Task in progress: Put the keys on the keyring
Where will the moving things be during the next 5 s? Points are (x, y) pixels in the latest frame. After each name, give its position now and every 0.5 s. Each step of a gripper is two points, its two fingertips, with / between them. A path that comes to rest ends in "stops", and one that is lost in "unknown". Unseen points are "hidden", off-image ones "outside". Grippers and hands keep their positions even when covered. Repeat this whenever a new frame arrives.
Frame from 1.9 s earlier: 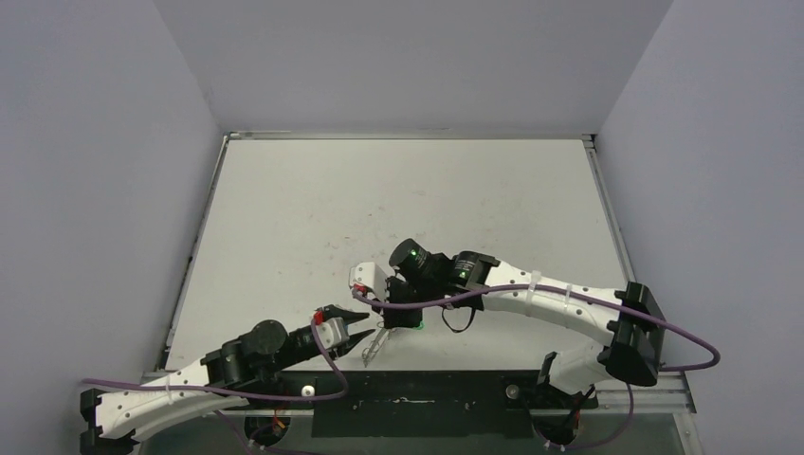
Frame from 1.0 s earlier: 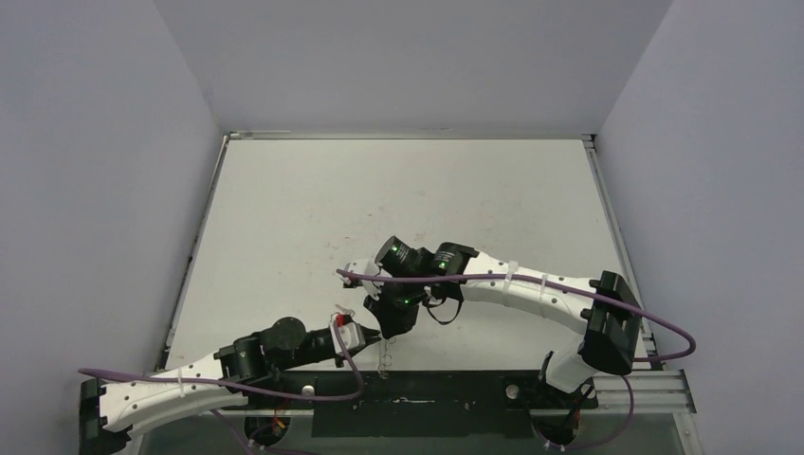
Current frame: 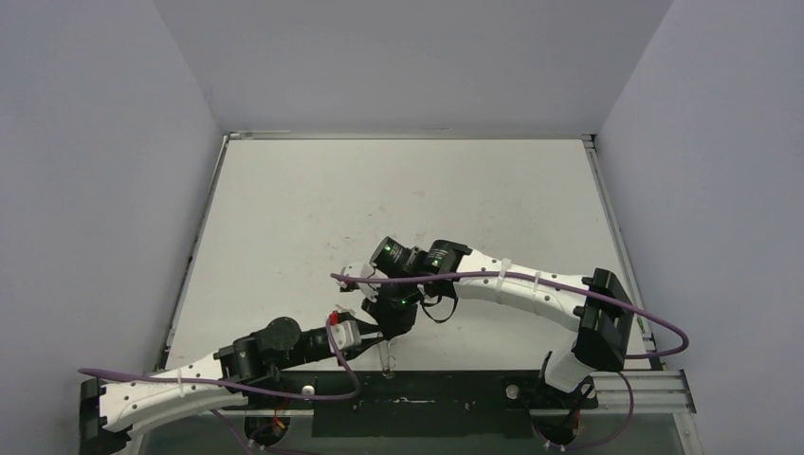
key with green tag: hidden hidden (411, 337) (404, 333) (397, 330) (393, 328) stops
robot's right gripper: (386, 337)/(387, 335) (388, 340)/(388, 337) (389, 341)/(389, 338) (390, 341)/(390, 338) (390, 327)/(393, 313) (394, 321)/(394, 319) (396, 326)/(396, 323) (399, 336)/(401, 318) (394, 332)/(393, 314) (392, 323)/(391, 319) (393, 328)/(393, 325)

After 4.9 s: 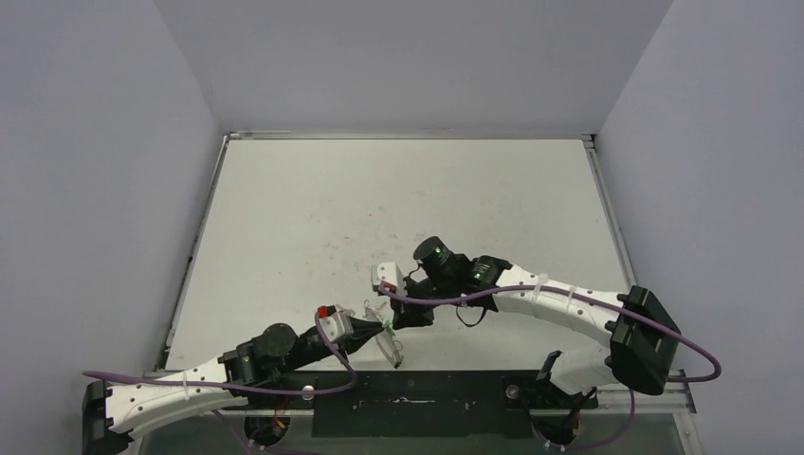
large metal keyring plate: (384, 334) (383, 334) (397, 333) (409, 332) (407, 332) (405, 328) (407, 322) stops
key with green tag: (388, 326) (389, 331) hidden hidden hidden hidden (392, 302) (397, 297) stops
robot's left gripper: (382, 324)/(383, 327) (383, 323)/(384, 326) (402, 316)/(404, 318) (405, 275)/(423, 292) (363, 305)/(383, 309) (362, 325)/(377, 323) (385, 294)/(398, 294) (386, 286)/(402, 289) (368, 304)/(382, 305) stops
robot's right gripper: (393, 327)/(393, 324) (394, 332)/(394, 316) (420, 299)/(444, 265) (440, 287)/(476, 272) (435, 311)/(468, 300) (433, 321)/(447, 317) (433, 337)/(438, 336) (432, 307)/(454, 303) (437, 305)/(442, 304) (439, 323)/(442, 322) (437, 314)/(450, 313)

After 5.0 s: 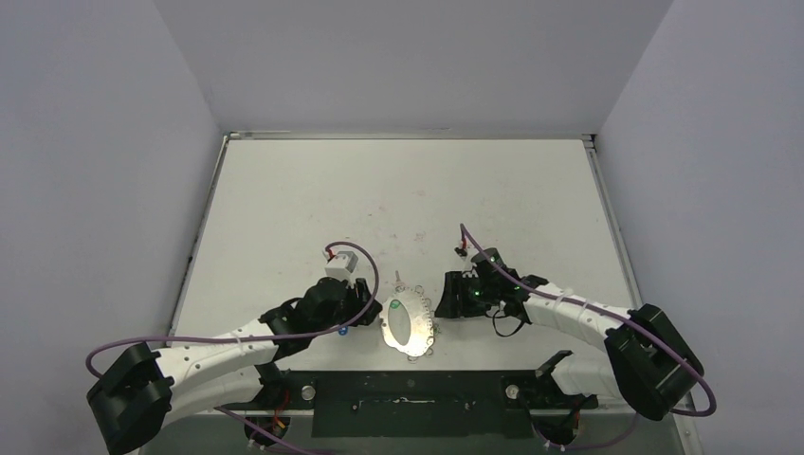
robot's left gripper: (366, 304)/(380, 306) (376, 300)/(390, 305) (380, 295)/(393, 303) (417, 294)/(431, 304) (432, 305)/(443, 315) (419, 306)/(427, 315) (421, 305)/(427, 311) (424, 306)/(426, 308) (424, 317)/(426, 320) (421, 315)/(423, 317) (405, 307)/(407, 309)
robot's right gripper: (437, 314)/(450, 313) (427, 312)/(433, 313) (426, 299)/(434, 299) (446, 298)/(453, 300) (462, 302)/(469, 304) (461, 304)/(469, 307) (462, 304)/(470, 307) (462, 305)/(470, 308) (452, 301)/(474, 306) (443, 297)/(462, 292) (422, 310)/(428, 290)

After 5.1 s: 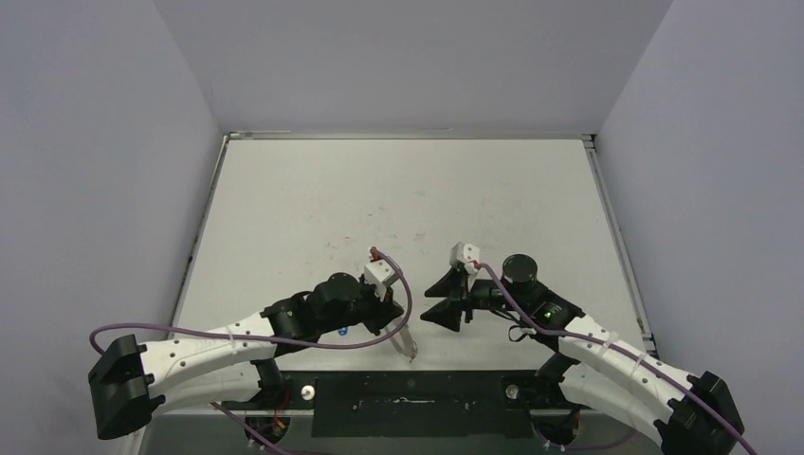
key with green tag: hidden hidden hidden hidden hidden (377, 307) (387, 316) (400, 333) (394, 334) hidden hidden
robot's left gripper: (401, 308)/(403, 310) (398, 314)/(400, 316) (399, 316)/(400, 318) (398, 318)/(400, 320) (382, 297)/(391, 308) (373, 303)/(384, 316) (384, 297)/(393, 311) (388, 304)/(390, 306) (383, 310)/(385, 313) (390, 320)/(391, 323) (392, 324)/(392, 327)
robot's right gripper: (421, 314)/(424, 293) (412, 321)/(410, 301) (403, 327)/(399, 313) (400, 319)/(399, 316) (396, 314)/(396, 311) (396, 306)/(397, 304) (395, 306)/(396, 304) (394, 308)/(395, 306) (398, 321)/(403, 298) (399, 337)/(396, 317) (392, 331)/(392, 328)

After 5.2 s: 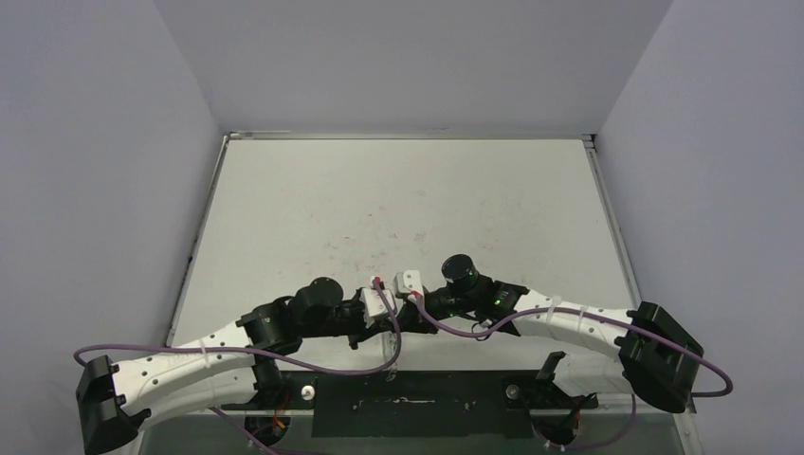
key with green tag: hidden (396, 343) (396, 343) (396, 342) (397, 343) (403, 342) hidden hidden (397, 344) (386, 315) hidden
robot's left gripper: (391, 323)/(392, 327) (379, 311)/(385, 326) (375, 316)/(381, 330) (386, 318)/(390, 328) (387, 322)/(388, 325) (388, 316)/(389, 319) (389, 324)/(390, 327) (389, 324)/(390, 327) (380, 310)/(385, 323) (381, 314)/(385, 326) (389, 315)/(391, 322)
robot's right gripper: (391, 329)/(391, 326) (390, 327)/(390, 324) (392, 328)/(391, 325) (392, 327)/(392, 324) (392, 327)/(392, 323) (398, 330)/(398, 303) (395, 326)/(395, 313) (391, 327)/(390, 324) (392, 326)/(392, 323) (390, 320)/(390, 317) (390, 319)/(390, 316)

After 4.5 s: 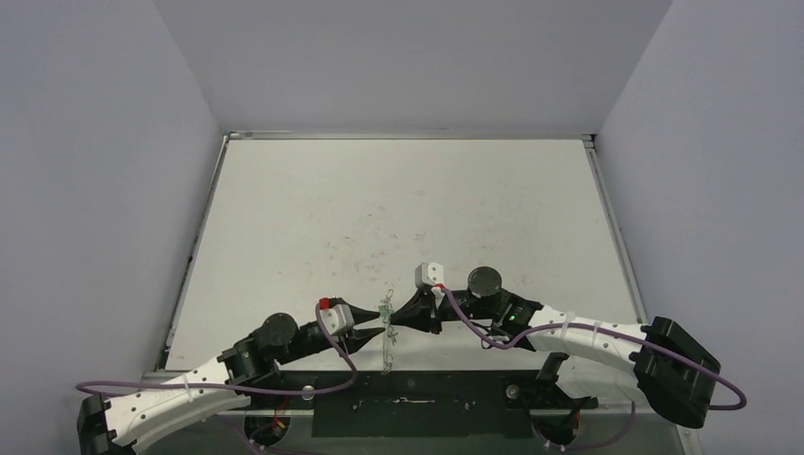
large metal keyring plate: (388, 332) (389, 330) (392, 329) (393, 325) (388, 309) (356, 284) (319, 274) (303, 274) stops
robot's left gripper: (380, 314)/(385, 327) (389, 316)/(391, 322) (389, 315)/(390, 319) (387, 316)/(388, 319) (383, 298)/(385, 301) (346, 269)/(348, 271) (299, 259)/(302, 260) (282, 262)/(285, 262) stops
robot's right gripper: (390, 320)/(390, 317) (390, 319)/(390, 316) (390, 317)/(390, 314) (393, 332)/(396, 294) (401, 312)/(419, 277) (403, 293)/(431, 271) (380, 308)/(399, 290) (345, 319)/(352, 310) (341, 320)/(348, 310) (334, 321)/(341, 308) (332, 322)/(339, 310)

